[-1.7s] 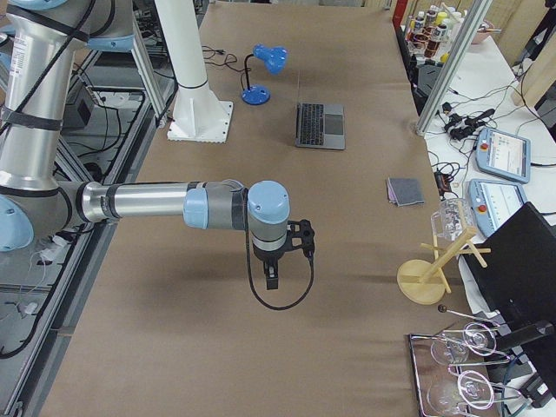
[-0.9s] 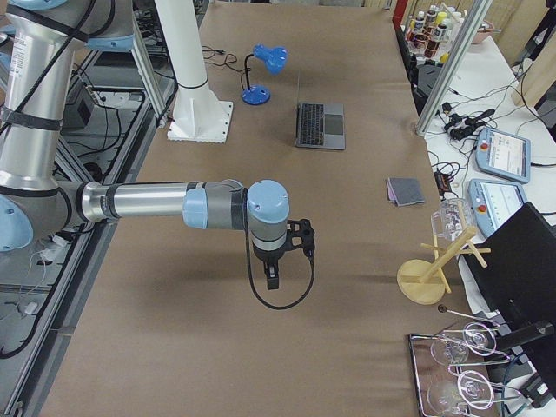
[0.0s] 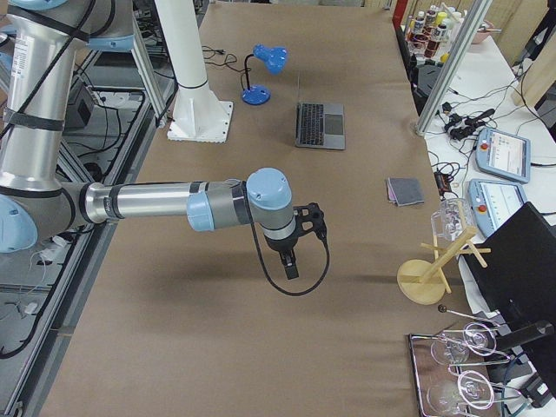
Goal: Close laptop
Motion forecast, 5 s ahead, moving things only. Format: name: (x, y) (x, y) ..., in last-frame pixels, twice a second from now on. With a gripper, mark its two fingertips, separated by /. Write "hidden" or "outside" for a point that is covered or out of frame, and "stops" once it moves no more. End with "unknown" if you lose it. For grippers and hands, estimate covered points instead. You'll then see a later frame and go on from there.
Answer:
robot's left gripper: outside outside outside (321, 14)/(315, 16) (315, 27)/(310, 27) (306, 39)/(305, 39) (297, 45)/(297, 45) (288, 56)/(288, 56) (283, 65)/(283, 65) stops
robot's right gripper: (285, 244)/(293, 273) (299, 233)/(308, 261) (302, 200)/(308, 227) (294, 168)/(295, 191) (284, 149)/(282, 165) (282, 140)/(282, 140) (281, 127)/(281, 127) (275, 117)/(275, 117) (268, 109)/(268, 109) (268, 103)/(268, 103) (275, 103)/(275, 103)

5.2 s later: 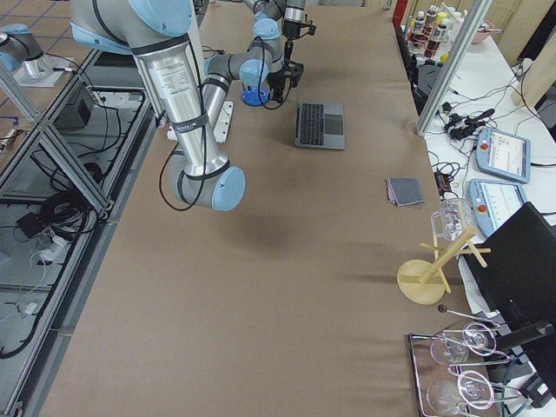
robot's left gripper: (285, 70)/(285, 70) (287, 72)/(287, 72) (293, 72)/(293, 72) (303, 73)/(303, 73) (312, 75)/(312, 75) (323, 81)/(323, 81) (333, 88)/(333, 88) (340, 92)/(340, 92) (341, 94)/(341, 94) (340, 98)/(340, 98) (340, 101)/(340, 101)
robot's right gripper: (280, 103)/(280, 103) (290, 105)/(290, 105) (295, 106)/(295, 106) (304, 110)/(304, 110) (318, 114)/(318, 114) (328, 119)/(328, 119) (333, 123)/(333, 123) (338, 128)/(338, 128) (339, 131)/(339, 131) (337, 135)/(337, 135) (337, 138)/(337, 138)

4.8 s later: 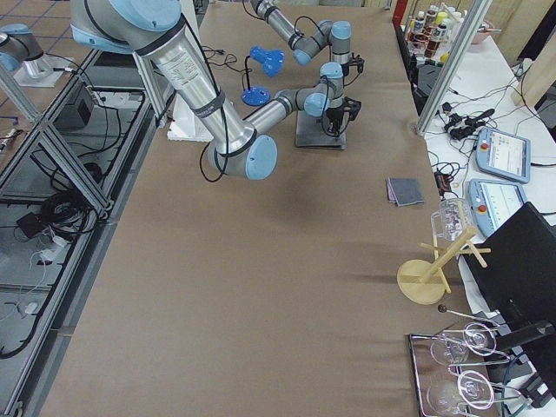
robot's left gripper: (340, 100)/(340, 100) (339, 102)/(339, 102) (340, 100)/(340, 100) (334, 80)/(334, 83) (328, 35)/(324, 43) outside/(316, 7) outside outside stops
robot's right gripper: (337, 137)/(337, 137) (337, 138)/(337, 138) (340, 136)/(340, 136) (342, 137)/(340, 143) (318, 156)/(316, 175) (285, 206)/(286, 230) (259, 260)/(260, 290) (247, 280)/(245, 312) (255, 278)/(254, 309) (278, 263)/(280, 292) (283, 257)/(286, 287)

